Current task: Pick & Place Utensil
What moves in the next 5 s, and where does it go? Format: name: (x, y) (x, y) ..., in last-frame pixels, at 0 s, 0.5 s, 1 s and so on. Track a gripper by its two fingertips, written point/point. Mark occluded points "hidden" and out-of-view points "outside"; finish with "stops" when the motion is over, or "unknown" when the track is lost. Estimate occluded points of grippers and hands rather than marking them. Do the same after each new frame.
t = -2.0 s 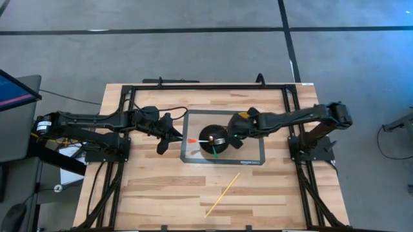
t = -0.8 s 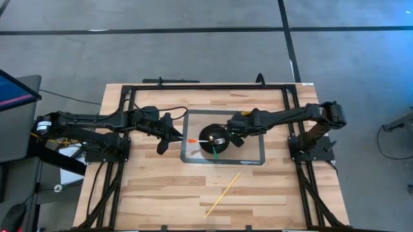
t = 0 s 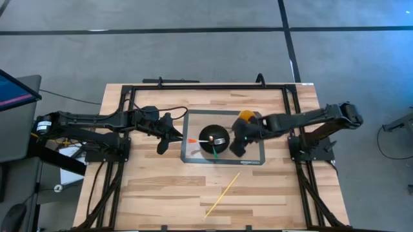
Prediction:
yellow straw: (223, 195) (223, 195) (223, 195) (223, 195) (223, 195) (224, 190) (226, 182) (231, 170) (233, 145) (236, 125) (246, 113)
robot's right gripper: (235, 138)/(237, 135) (223, 183)/(222, 178) (227, 188)/(227, 184) (233, 190)/(233, 186) (232, 186)/(231, 182) (235, 185)/(234, 181) (234, 182)/(234, 181) (249, 161)/(249, 161) (245, 143)/(245, 143) (247, 123)/(247, 123) (263, 120)/(263, 120)

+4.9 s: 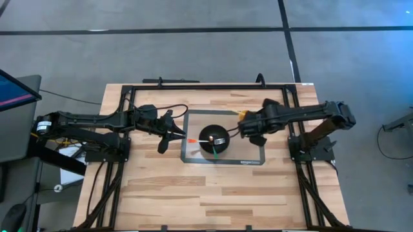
yellow straw: (247, 115) (244, 101) (254, 90) (249, 92) (244, 95) (240, 95) (240, 96) (244, 100) (241, 102) (238, 105) (237, 106)
robot's right gripper: (260, 120)/(260, 120) (255, 110)/(255, 110) (260, 100)/(260, 100) (262, 106)/(262, 106) (250, 113)/(250, 113) (246, 107)/(246, 107) (242, 105)/(242, 105) (245, 109)/(245, 109) (247, 109)/(248, 108) (247, 112)/(248, 111) (247, 112)/(248, 112)

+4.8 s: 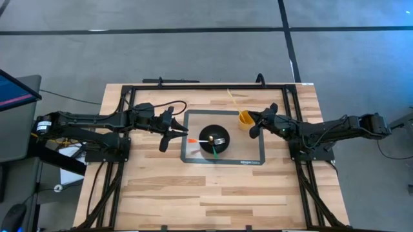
robot's left gripper: (188, 131)/(187, 135) (188, 131)/(188, 134) (188, 131)/(188, 134) (175, 132)/(174, 136) (147, 129)/(146, 132) (147, 132)/(146, 136) (155, 134)/(154, 138) (159, 132)/(158, 136) stops
robot's right gripper: (247, 112)/(248, 112) (248, 112)/(248, 112) (248, 112)/(248, 112) (245, 117)/(245, 117) (257, 126)/(257, 126) (264, 131)/(264, 131) (264, 132)/(264, 131) (262, 132)/(262, 132) (261, 133)/(261, 133) stops

